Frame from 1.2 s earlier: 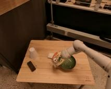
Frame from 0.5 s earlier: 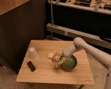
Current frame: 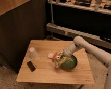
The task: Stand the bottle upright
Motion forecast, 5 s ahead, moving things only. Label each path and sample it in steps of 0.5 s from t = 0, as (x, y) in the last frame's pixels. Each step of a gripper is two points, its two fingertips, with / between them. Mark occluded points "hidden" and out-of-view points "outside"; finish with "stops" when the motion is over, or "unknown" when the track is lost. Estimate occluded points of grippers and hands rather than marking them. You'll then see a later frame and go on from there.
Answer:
clear plastic bottle: (58, 62) (57, 62) (56, 62) (55, 62) (54, 62) (53, 62) (52, 62) (51, 62) (50, 63) stops
robot's right gripper: (58, 62)/(55, 57) (56, 62)/(53, 57) (54, 62)/(51, 58) (53, 63)/(49, 59) (52, 63)/(49, 59) (50, 60)/(50, 60) (50, 60)/(48, 58) (51, 62)/(47, 58) stops

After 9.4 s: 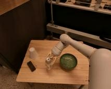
robot's right gripper: (50, 63)/(45, 59) (49, 64)/(45, 59) (49, 64)/(45, 60) (49, 64)/(45, 60) (49, 64)/(45, 60) (49, 64)/(45, 60) (49, 64)/(44, 60) (48, 65)/(44, 61) (48, 65)/(44, 61) (50, 66)/(43, 59) (51, 66)/(42, 58)

